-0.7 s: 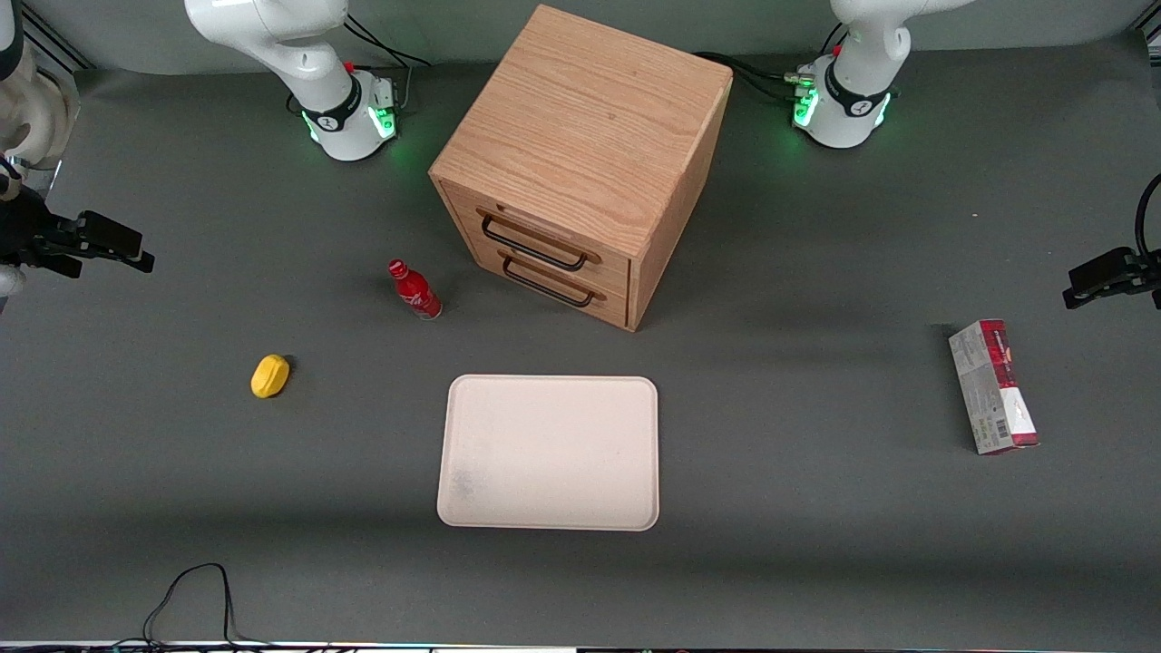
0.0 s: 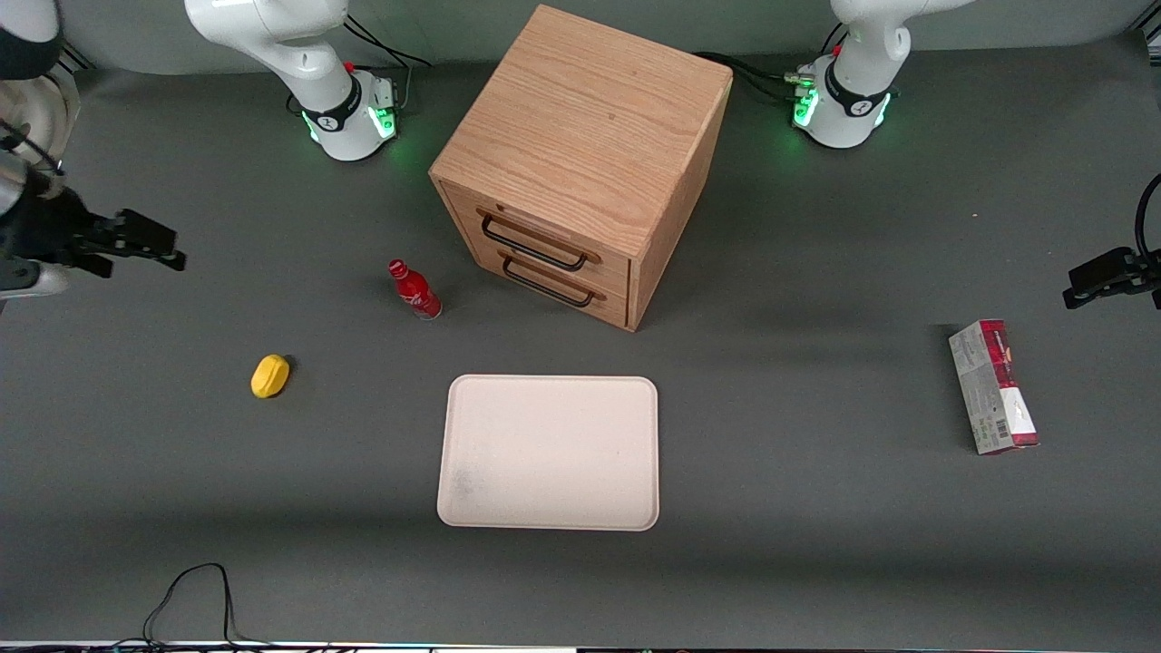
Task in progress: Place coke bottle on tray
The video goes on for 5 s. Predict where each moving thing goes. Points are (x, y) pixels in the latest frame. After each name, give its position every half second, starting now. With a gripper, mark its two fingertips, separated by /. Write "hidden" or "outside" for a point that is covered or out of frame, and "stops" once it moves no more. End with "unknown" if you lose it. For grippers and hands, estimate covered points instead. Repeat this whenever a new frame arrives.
red coke bottle: (415, 290) (415, 290) (415, 290) (415, 290) (415, 290) (415, 290) (415, 291) (386, 291) (339, 322) (357, 402) (400, 474)
gripper: (115, 271)/(181, 265) (256, 277)/(319, 270) (333, 275)/(388, 270) (361, 275)/(410, 270) (372, 272)/(421, 266) (383, 274)/(419, 270) (392, 277)/(409, 276) (362, 271)/(381, 269) (294, 288)/(317, 286) (304, 385)/(328, 384) (376, 471)/(396, 470)

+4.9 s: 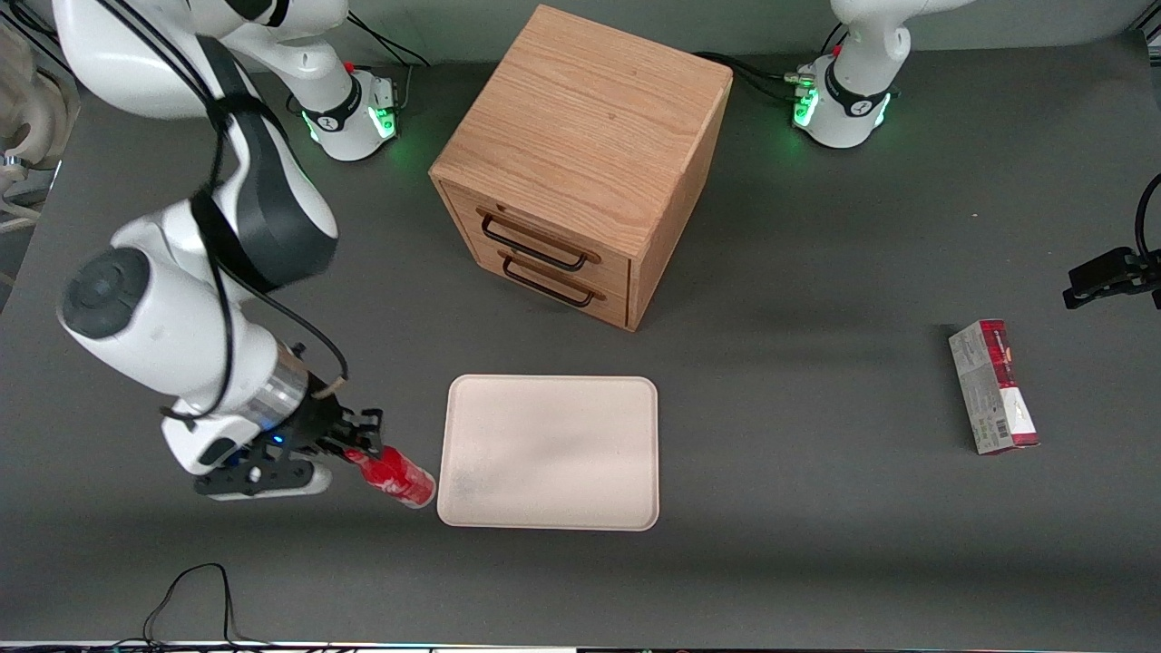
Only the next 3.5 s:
red coke bottle: (392, 473) (423, 477) (454, 481) stops
gripper: (357, 457)/(379, 455) (413, 479)/(432, 477) (426, 470)/(444, 468) (413, 473)/(452, 472) (349, 469)/(409, 470) (204, 381)/(271, 374) (123, 303)/(189, 295) (119, 296)/(185, 288)

